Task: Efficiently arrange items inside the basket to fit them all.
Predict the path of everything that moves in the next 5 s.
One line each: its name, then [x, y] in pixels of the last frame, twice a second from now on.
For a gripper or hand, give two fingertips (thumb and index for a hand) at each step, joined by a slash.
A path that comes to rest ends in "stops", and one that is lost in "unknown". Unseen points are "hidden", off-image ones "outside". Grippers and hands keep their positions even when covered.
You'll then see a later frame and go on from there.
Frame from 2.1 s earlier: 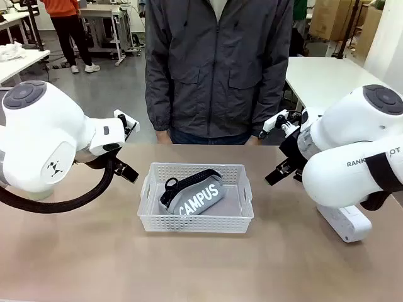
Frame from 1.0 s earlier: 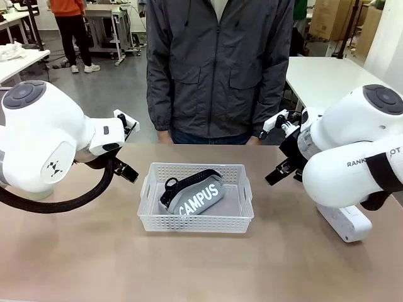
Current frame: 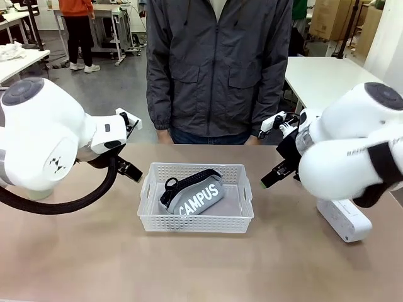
gray CAMPUS pencil case: [192, 193] [192, 193] [192, 193] [193, 193] [203, 184] [228, 194] stops
hand on the left: [173, 149]/[169, 158] [181, 137]/[180, 148] [190, 126]/[191, 137] [190, 178]/[168, 191] [198, 170]/[182, 182] [230, 177]/[232, 198] [220, 163]/[214, 169] [194, 158]/[189, 165] [169, 154]/[165, 162] [150, 150]/[146, 159] [154, 149]/[151, 159]
hand on the right: [244, 150]/[247, 159] [236, 135]/[237, 144] [227, 120]/[227, 129] [209, 160]/[211, 175] [210, 156]/[214, 169] [223, 159]/[237, 173] [223, 149]/[246, 160] [225, 149]/[241, 160] [226, 149]/[235, 160] [228, 149]/[232, 159] [232, 149]/[236, 159]
robot's left gripper: [140, 180]/[118, 167] [116, 151]/[100, 154] outside outside outside outside stops
robot's right gripper: [282, 172]/[262, 185] [318, 149]/[308, 146] outside outside outside outside outside outside outside [378, 190]/[351, 188] [352, 197]/[319, 200]

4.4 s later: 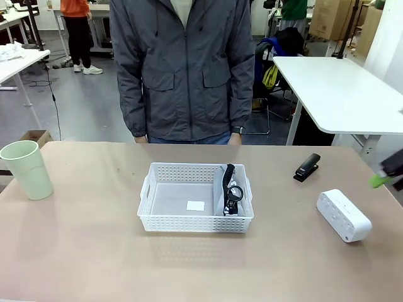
hand on the left: [149, 150]/[145, 159] [153, 149]/[150, 159] [158, 149]/[154, 159] [163, 148]/[159, 158] [168, 148]/[164, 158] [173, 148]/[169, 158] [174, 148]/[170, 158] stops
hand on the right: [227, 149]/[231, 159] [231, 149]/[235, 159] [235, 149]/[239, 159] [239, 149]/[242, 159] [242, 149]/[246, 159] [246, 148]/[249, 159] stops
robot's right gripper: [391, 190]/[367, 185] [351, 196]/[319, 199] [352, 195]/[319, 196] [361, 199]/[325, 196] [359, 207]/[324, 204] [360, 213]/[325, 213] [357, 219]/[324, 220] [357, 222]/[325, 223] [344, 225]/[338, 225] [351, 223]/[332, 223] [351, 223]/[332, 223]

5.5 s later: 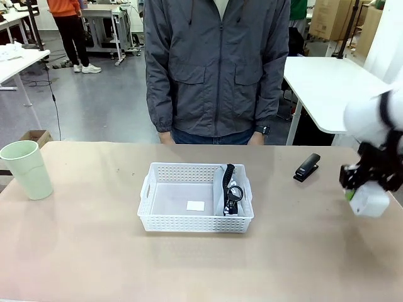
white power strip: [365, 193] [377, 157] [374, 158] [354, 148] [276, 123] [217, 129] [184, 137] [178, 138] [175, 142] [177, 154] [186, 172]
robot's right gripper: [368, 199]/[348, 197] [376, 168]/[357, 162] [374, 169]/[355, 164] [357, 155]/[338, 152] [279, 127]/[262, 130] [219, 139]/[202, 149] [191, 146]/[171, 156] [188, 146]/[168, 156] [186, 141]/[170, 153] [186, 160]/[173, 174] [194, 177]/[184, 188]

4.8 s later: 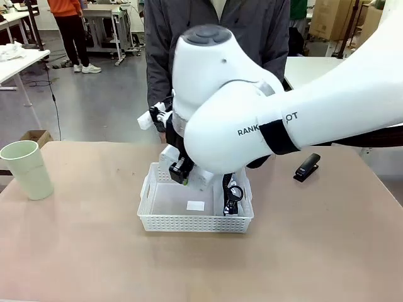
white power strip: [186, 168] [185, 179] [183, 189] [182, 198] [182, 199] [183, 200] [183, 200] [188, 199] [201, 196] [207, 196] [207, 196]
hand on the left: [174, 148]/[170, 158] [174, 148]/[170, 158] [174, 148]/[170, 158] [174, 148]/[169, 158] [173, 148]/[169, 158] [173, 147]/[169, 156] [177, 136]/[176, 144] [174, 159]/[175, 171] [184, 176]/[187, 189] [184, 169]/[186, 180] [168, 158]/[168, 169]
hand on the right: outside outside outside outside outside [242, 147]/[246, 157] [222, 130]/[217, 141] [194, 147]/[195, 169] [185, 162]/[194, 192] [198, 159]/[207, 185] [215, 154]/[221, 172]
robot's right gripper: [194, 171]/[183, 183] [191, 187]/[181, 198] [189, 200]/[180, 210] [189, 202]/[179, 212] [192, 197]/[178, 213] [196, 182]/[175, 198] [250, 177]/[220, 176] [321, 187]/[304, 164] [363, 187]/[369, 159] [359, 185]/[364, 158] [361, 184]/[366, 156]

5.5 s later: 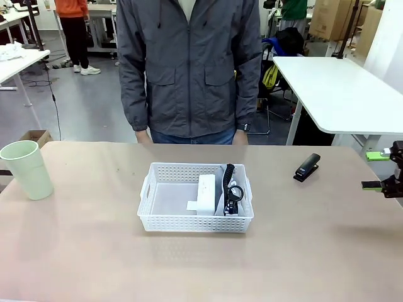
hand on the left: [153, 148]/[150, 158] [147, 149]/[143, 159] [145, 150]/[141, 160] [149, 149]/[145, 159] [160, 148]/[156, 158] [173, 147]/[169, 157] stops
hand on the right: [232, 148]/[236, 159] [228, 148]/[232, 159] [229, 149]/[233, 159] [232, 149]/[235, 160] [239, 150]/[242, 160] [247, 149]/[250, 159] stops
robot's right gripper: [361, 184]/[366, 156] [361, 184]/[366, 156] [361, 184]/[366, 156] [366, 184]/[369, 157] outside/[380, 133] [373, 154]/[334, 148] [366, 155]/[328, 150] [353, 158]/[319, 153] [336, 152]/[306, 148] [328, 153]/[300, 149] [325, 163]/[299, 151]

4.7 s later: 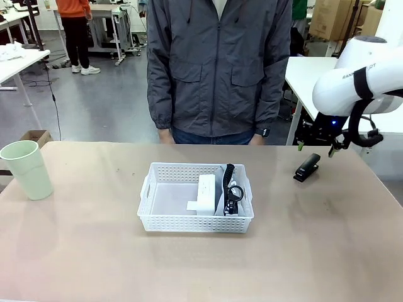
robot's right gripper: [328, 156]/[300, 150] [320, 161]/[296, 148] [321, 163]/[296, 150] [313, 177]/[290, 164] [313, 179]/[291, 166] [310, 177]/[294, 167] [306, 174]/[298, 169] stops

